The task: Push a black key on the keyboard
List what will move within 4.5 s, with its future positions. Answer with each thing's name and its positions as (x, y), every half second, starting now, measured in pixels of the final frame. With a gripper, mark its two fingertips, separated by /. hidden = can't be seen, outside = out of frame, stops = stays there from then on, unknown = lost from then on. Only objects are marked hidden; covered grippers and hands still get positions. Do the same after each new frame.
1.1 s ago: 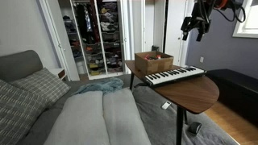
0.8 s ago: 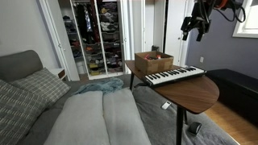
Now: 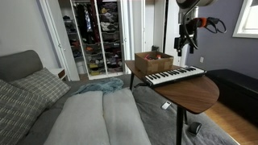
gripper: (191, 53)/(180, 56) (191, 60)/(185, 62) (190, 63)/(189, 64) (186, 65)/(186, 65) (188, 68)/(188, 68) (188, 69)/(188, 69) (188, 69)/(188, 69) (188, 68)/(188, 68) (191, 60)/(189, 61) (199, 53)/(190, 55)

